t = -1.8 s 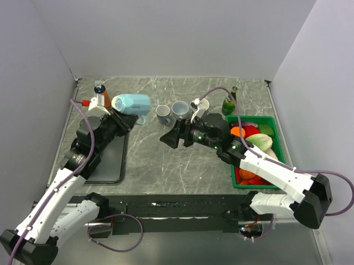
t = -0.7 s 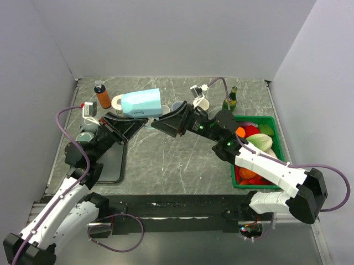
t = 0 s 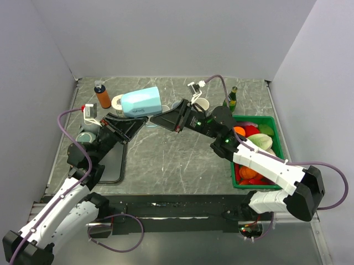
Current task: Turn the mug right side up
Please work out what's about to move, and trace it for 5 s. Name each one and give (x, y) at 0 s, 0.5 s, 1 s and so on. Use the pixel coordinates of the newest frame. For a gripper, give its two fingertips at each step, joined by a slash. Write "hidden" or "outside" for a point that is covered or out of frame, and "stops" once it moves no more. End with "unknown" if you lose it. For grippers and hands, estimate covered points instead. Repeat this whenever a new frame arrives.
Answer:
light blue faceted mug: (142, 103) (143, 104) (161, 104) (196, 113) (212, 127) (209, 130) stops
robot's left gripper: (147, 117)/(147, 118) (147, 116)/(147, 118) (145, 121)/(153, 124) (127, 129)/(140, 128) (126, 133)/(141, 130) (125, 135)/(141, 131) (125, 136)/(141, 131) (116, 136)/(134, 129) (82, 145)/(97, 130) (63, 166)/(70, 147) (74, 169)/(77, 151)
robot's right gripper: (150, 118)/(151, 117) (150, 117)/(150, 117) (163, 117)/(164, 117) (204, 121)/(207, 121) (212, 136)/(215, 136) (208, 142)/(211, 142) (202, 140)/(213, 141) (199, 132)/(217, 133) stops

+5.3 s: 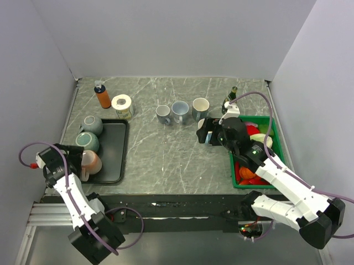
pink mug: (90, 163) (100, 158) (104, 156) (106, 155) (107, 154) (107, 153) (110, 149) (131, 116) (155, 102) (167, 105) (167, 103)
robot's left gripper: (80, 168)/(82, 150) (97, 166)/(101, 149) (103, 165)/(109, 151) (104, 160)/(111, 151) (110, 159)/(114, 155) (111, 158)/(112, 156) (114, 156)/(115, 155) (135, 127)/(135, 126) (155, 116)/(155, 116) (167, 121)/(167, 122) (167, 120)/(167, 120)
robot's right gripper: (197, 132)/(215, 132) (196, 132)/(213, 133) (193, 133)/(210, 134) (191, 134)/(208, 134) (191, 134)/(208, 134) (191, 134)/(207, 134) (189, 135)/(206, 134) (177, 137)/(189, 135) (165, 129)/(167, 128) (167, 124)/(166, 122) (167, 121)/(167, 121)

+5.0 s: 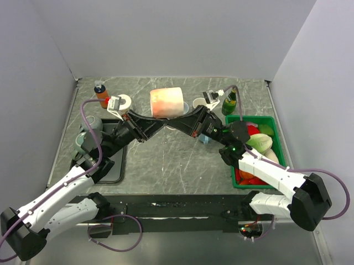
pink mug: (167, 103) (167, 107) (167, 110) (170, 112) (172, 123) (182, 134) stops
robot's left gripper: (167, 119)/(167, 120) (166, 122)/(167, 123) (165, 125)/(166, 125) (156, 122)/(164, 125) (133, 127)/(147, 125) (126, 132)/(142, 127) (125, 133)/(141, 128) (121, 132)/(137, 126) (110, 133)/(128, 123) (79, 133)/(95, 119) (69, 147)/(77, 129)
robot's right gripper: (167, 121)/(167, 121) (168, 124)/(168, 123) (170, 126)/(170, 126) (175, 125)/(176, 125) (173, 136)/(176, 136) (182, 143)/(185, 143) (182, 143)/(185, 143) (178, 142)/(189, 143) (175, 137)/(192, 138) (177, 130)/(196, 131) (184, 131)/(202, 131)

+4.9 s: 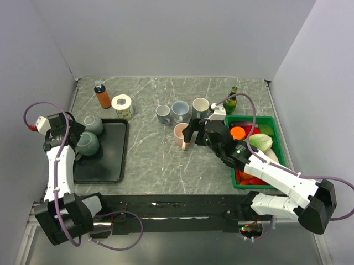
round speckled green mug: (87, 144) (87, 144) (88, 144) (91, 144) (98, 143) (101, 141) (102, 141) (103, 141) (103, 141) (103, 141) (108, 136)
robot's left gripper: (69, 148)/(78, 130) (69, 150)/(75, 131) (72, 150)/(77, 132) (80, 154)/(84, 136) (93, 151)/(101, 135) (99, 152)/(109, 139) (106, 153)/(112, 146) (106, 152)/(112, 146) (109, 151)/(111, 149) (107, 151)/(111, 148) (111, 149)/(112, 148)
robot's right gripper: (184, 131)/(202, 131) (183, 133)/(201, 134) (184, 134)/(202, 134) (181, 135)/(199, 135) stops

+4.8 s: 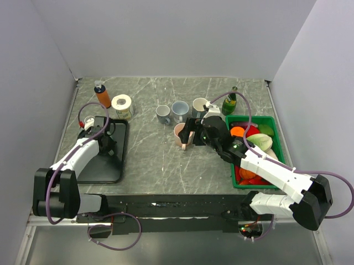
round speckled green mug: (103, 141) (116, 128) (127, 107) (134, 102) (143, 104) (148, 104) (149, 105) (148, 105) (155, 112) (155, 127) (156, 137)
robot's left gripper: (109, 149)/(110, 149) (118, 136)/(120, 135) (129, 120)/(130, 119) (135, 117)/(135, 116) (141, 121)/(142, 121) (148, 123)/(148, 123) (147, 122)/(147, 122) (147, 122)/(149, 123) (137, 120)/(146, 119) (106, 127)/(122, 117) (104, 129)/(120, 119)
robot's right gripper: (179, 134)/(197, 134) (177, 135)/(193, 134) (171, 136)/(184, 133) (159, 137)/(167, 132) (148, 131)/(149, 130) (148, 125)/(148, 126) (148, 124)/(148, 124) (150, 124)/(150, 124) (159, 127)/(161, 127) (156, 142)/(160, 141) (159, 144)/(162, 143)

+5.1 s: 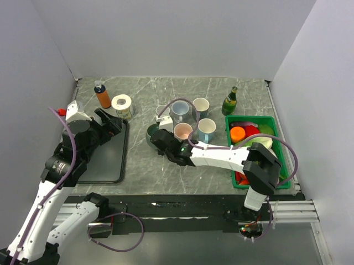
round grey mug: (92, 126) hidden hidden hidden (92, 126) (92, 126) (92, 126) (97, 126) (101, 125) stops
robot's left gripper: (105, 129)/(121, 119) (106, 130)/(122, 120) (107, 131)/(124, 121) (108, 132)/(124, 121) (89, 133)/(99, 116) (77, 144)/(79, 126) (75, 148)/(78, 130) (81, 143)/(87, 132) (82, 144)/(91, 134) (84, 128)/(101, 123) (89, 131)/(105, 129)
robot's right gripper: (159, 144)/(163, 143) (160, 147)/(163, 146) (157, 145)/(166, 145) (151, 143)/(170, 141) (158, 128)/(178, 128) (169, 134)/(188, 134) (179, 132)/(196, 134) (177, 133)/(194, 135) (175, 136)/(191, 138) (177, 141)/(193, 142) (176, 141)/(192, 142)

